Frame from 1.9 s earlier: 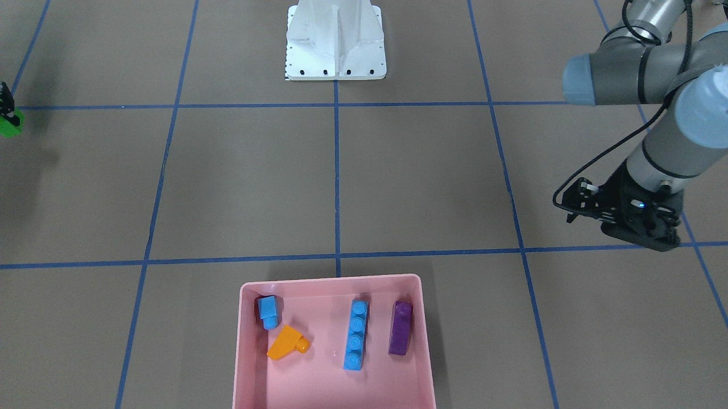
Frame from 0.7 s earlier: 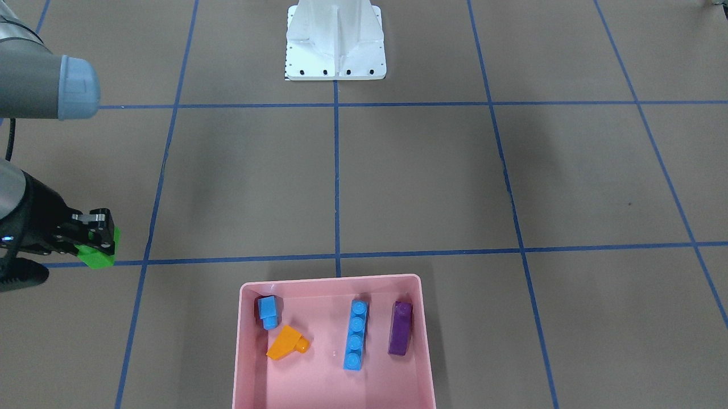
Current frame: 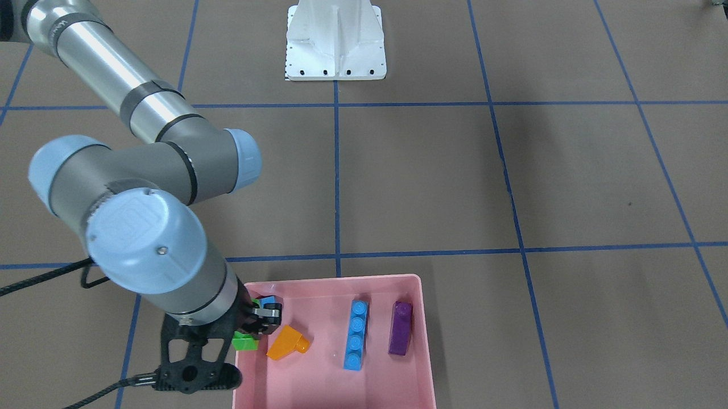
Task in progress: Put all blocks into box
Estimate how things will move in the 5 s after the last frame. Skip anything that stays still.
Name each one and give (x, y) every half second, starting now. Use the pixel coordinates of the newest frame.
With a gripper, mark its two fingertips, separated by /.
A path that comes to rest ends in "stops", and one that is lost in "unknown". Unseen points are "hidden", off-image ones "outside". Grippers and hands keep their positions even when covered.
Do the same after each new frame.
green block: (247, 334) (290, 329) (318, 326) stops
robot's right gripper: (248, 331)/(226, 332) (323, 339)/(303, 339) (336, 336)/(297, 333) (334, 337)/(281, 333) (272, 328)/(213, 326) (124, 314)/(64, 317) outside outside outside stops

